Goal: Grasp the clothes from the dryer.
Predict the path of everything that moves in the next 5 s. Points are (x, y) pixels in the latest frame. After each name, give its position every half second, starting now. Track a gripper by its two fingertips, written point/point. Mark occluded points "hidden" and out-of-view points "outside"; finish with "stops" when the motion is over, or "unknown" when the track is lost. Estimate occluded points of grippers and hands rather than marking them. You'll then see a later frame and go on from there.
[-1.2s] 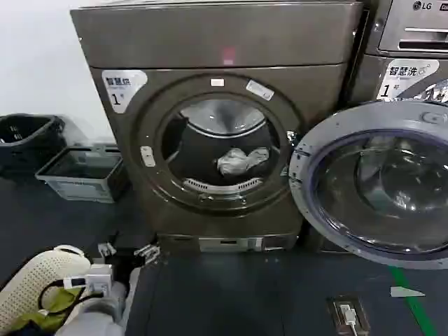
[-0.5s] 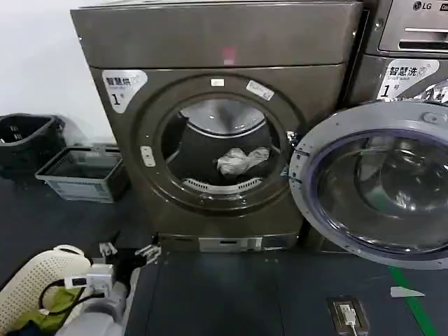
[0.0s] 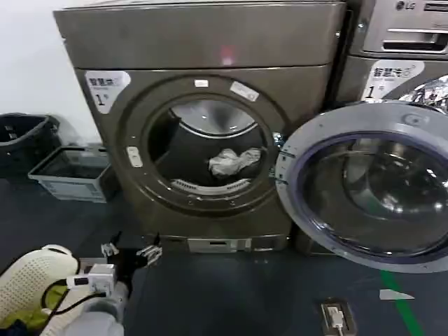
crumpled gray cloth: (233, 162) (222, 162) (214, 162) (211, 162) (209, 166) (209, 173) (208, 183) (206, 193) (202, 204) (198, 216) (197, 220)
robot's left gripper: (127, 229)/(156, 230) (129, 230)/(158, 231) (130, 231)/(159, 232) (130, 231)/(160, 232) (133, 231)/(162, 232) (134, 231)/(162, 232) (134, 233)/(163, 234) (134, 234)/(163, 235) (135, 234)/(163, 235) (137, 233)/(165, 234) (147, 218)/(173, 219)

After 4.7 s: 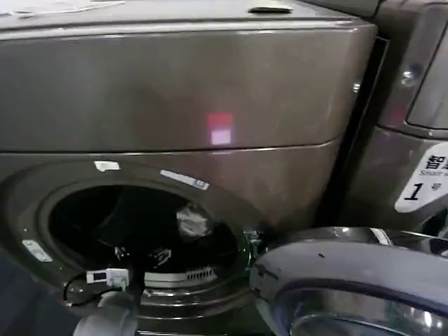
crumpled gray cloth: (196, 221) (197, 220) (197, 220) (197, 220) (197, 220) (197, 220) (197, 220) (199, 221) (201, 221) (197, 217) (193, 213)
robot's left gripper: (140, 230)/(168, 231) (151, 211)/(176, 212) (161, 191)/(183, 192) (167, 181)/(188, 184) (186, 163)/(199, 178) (199, 171)/(199, 191) (195, 185)/(192, 204) (206, 197)/(204, 215) (205, 216)/(205, 216) (203, 210)/(203, 210) (207, 156)/(207, 156)

